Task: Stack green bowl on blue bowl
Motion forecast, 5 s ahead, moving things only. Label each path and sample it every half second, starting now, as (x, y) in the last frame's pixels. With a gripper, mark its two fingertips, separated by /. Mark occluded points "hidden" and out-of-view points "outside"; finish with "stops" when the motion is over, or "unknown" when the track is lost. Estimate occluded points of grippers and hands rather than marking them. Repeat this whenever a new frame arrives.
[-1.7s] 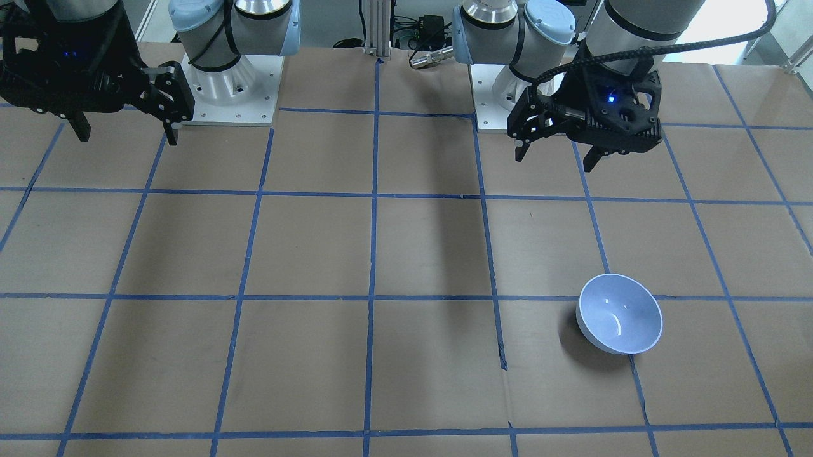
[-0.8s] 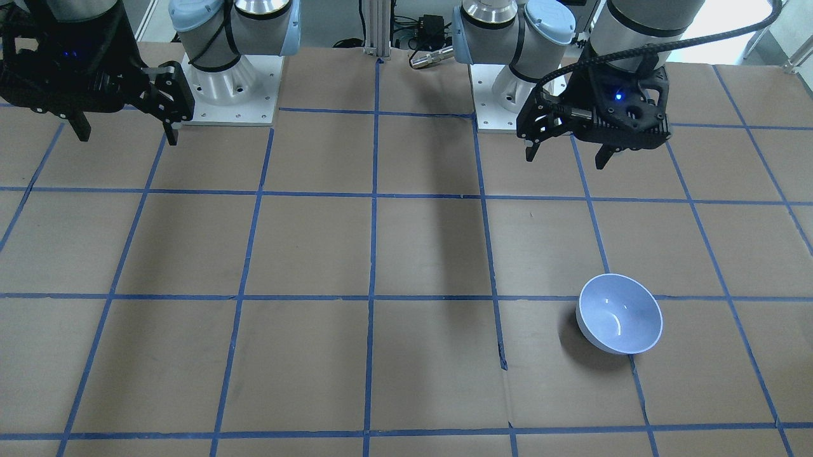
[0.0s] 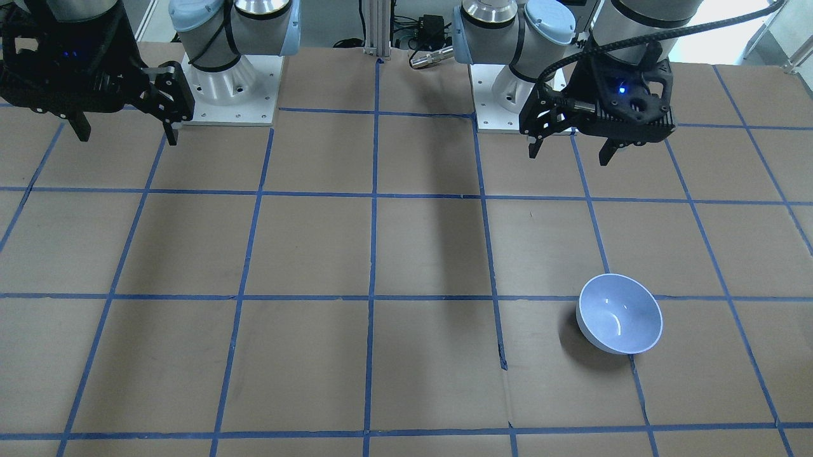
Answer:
robot's left gripper: (601, 162)/(538, 155) (680, 179)/(616, 167) (750, 200)/(690, 180) (810, 232)/(754, 204) outside/(801, 227) outside outside outside outside outside outside

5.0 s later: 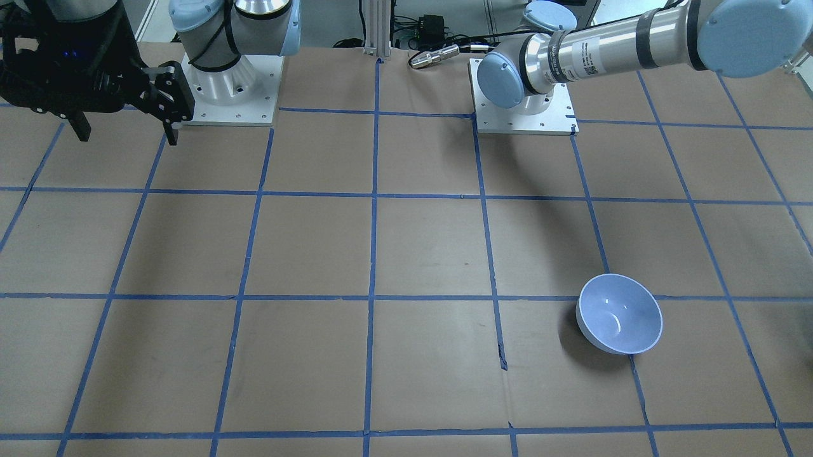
robot's left gripper: outside outside outside outside outside outside outside outside outside outside (745, 296)/(744, 294)

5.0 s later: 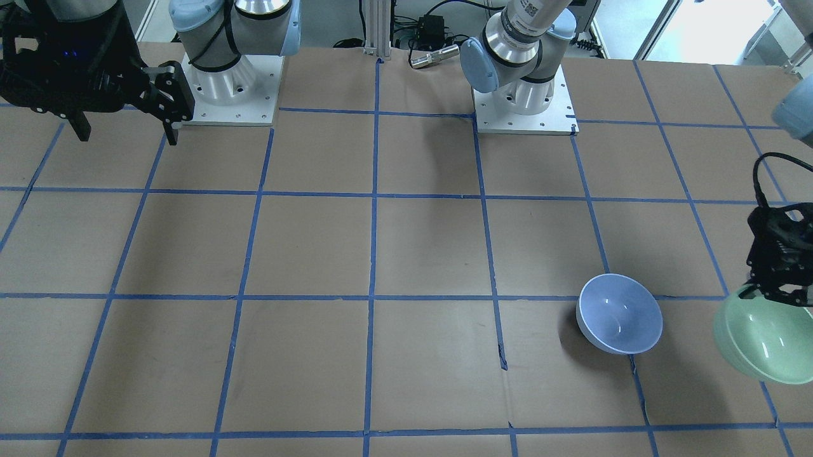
green bowl: (767, 335) (688, 300) (652, 292) (643, 302) (636, 305) (629, 308) stops
robot's left gripper: (744, 296)/(743, 294) (663, 261)/(662, 259) (629, 251)/(629, 249) (627, 264)/(626, 262) (628, 272)/(627, 269) (639, 286)/(630, 251) (631, 264)/(601, 221) (605, 218)/(556, 180) (582, 192)/(523, 174) (575, 171)/(514, 167) (578, 163)/(517, 160)

